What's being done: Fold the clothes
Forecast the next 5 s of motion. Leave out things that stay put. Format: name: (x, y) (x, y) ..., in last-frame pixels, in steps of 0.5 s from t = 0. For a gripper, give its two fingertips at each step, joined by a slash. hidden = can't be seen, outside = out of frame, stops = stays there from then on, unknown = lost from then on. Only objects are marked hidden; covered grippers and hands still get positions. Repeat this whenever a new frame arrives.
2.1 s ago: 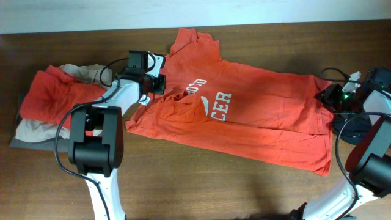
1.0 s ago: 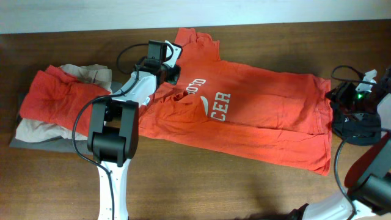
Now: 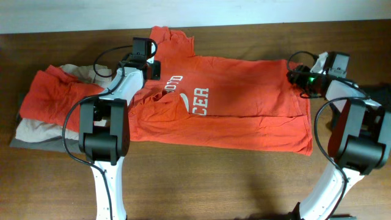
robot's right gripper: (288, 74)/(297, 81) (286, 66)/(295, 72) (287, 69)/(297, 76) (285, 72)/(288, 74) (311, 64)/(314, 66) (286, 79)/(297, 83) (285, 79)/(292, 82) (298, 84)/(298, 84) (312, 81)/(316, 83) (302, 90)/(308, 94) (296, 102)/(302, 105)

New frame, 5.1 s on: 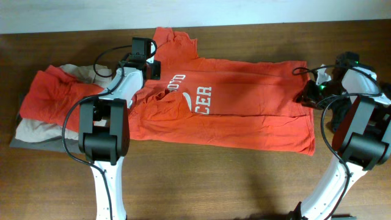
robot's left gripper: (148, 69)/(153, 69) (148, 69)/(153, 69) (148, 69)/(153, 69) (148, 69)/(153, 69) (148, 69)/(153, 69) (148, 69)/(153, 69) (148, 69)/(153, 69) (148, 69)/(153, 70) (148, 69)/(153, 70) (144, 71)/(156, 72) (136, 41)/(159, 43)
robot's right gripper: (296, 101)/(302, 104) (298, 101)/(298, 101) (315, 107)/(316, 108) (317, 73)/(326, 79) (303, 60)/(310, 67) (301, 64)/(307, 72) (297, 60)/(304, 67) (296, 62)/(298, 64) (317, 49)/(318, 52) (307, 65)/(312, 72) (328, 45)/(337, 52)

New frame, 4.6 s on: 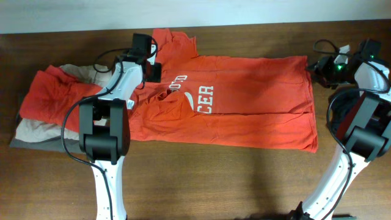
orange soccer T-shirt: (221, 100) (221, 100) (221, 100) (221, 100) (221, 100) (221, 100) (221, 104) (222, 111) stops
robot's left gripper: (145, 73)/(158, 74) (132, 32)/(157, 34) (135, 47)/(159, 49) (148, 89)/(154, 90) (136, 105)/(153, 108) (148, 115)/(158, 116) (148, 126)/(154, 127) (145, 147)/(149, 147) (139, 136)/(149, 135) (129, 115)/(143, 114) (131, 76)/(155, 78)
robot's right gripper: (305, 68)/(311, 75) (332, 44)/(343, 51) (322, 63)/(335, 72) (291, 99)/(307, 104) (283, 110)/(309, 116) (290, 130)/(292, 131) (286, 137)/(286, 138) (302, 162)/(302, 162) (305, 149)/(307, 151) (312, 140)/(316, 143) (295, 122)/(308, 131)

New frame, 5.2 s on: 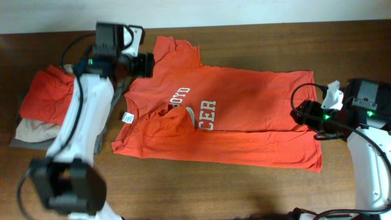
robot's left gripper: (131, 60)/(154, 63) (146, 47)/(164, 51) (153, 46)/(168, 50) (166, 48)/(167, 48) (160, 40)/(161, 40) (160, 64)/(160, 64) (158, 66)/(159, 66) (155, 54)/(166, 56) (172, 55)/(182, 58) (169, 59)/(176, 61) (171, 51)/(172, 51)
robot's right gripper: (292, 113)/(306, 121) (290, 117)/(305, 125) (293, 121)/(307, 128) (294, 124)/(308, 131) stops

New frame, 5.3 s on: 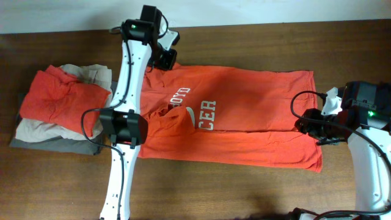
robot's left gripper: (172, 68)/(173, 68) (178, 79)/(182, 80) (178, 79)/(182, 80) (157, 49)/(166, 51) (157, 44)/(172, 48) (170, 80)/(175, 82) (174, 102)/(178, 103) (167, 67)/(179, 71) (167, 81)/(169, 82) (153, 83)/(153, 83) (168, 80)/(176, 82)

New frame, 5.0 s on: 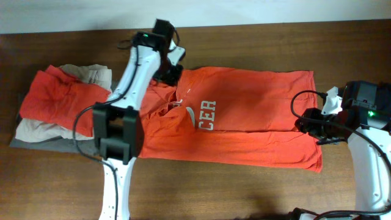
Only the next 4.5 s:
robot's left gripper: (168, 80)/(176, 82) (168, 89)/(168, 89) (158, 95)/(158, 95) (147, 101)/(149, 101) (145, 98)/(148, 99) (171, 62)/(181, 66) (169, 64)/(179, 68) (168, 67)/(178, 71) stops
robot's right gripper: (296, 123)/(309, 129) (296, 123)/(309, 129) (296, 123)/(309, 129) (296, 123)/(309, 129) (294, 125)/(309, 132) (302, 99)/(328, 116) (297, 81)/(312, 106) (285, 68)/(293, 88) (283, 66)/(294, 88) (290, 54)/(298, 77)

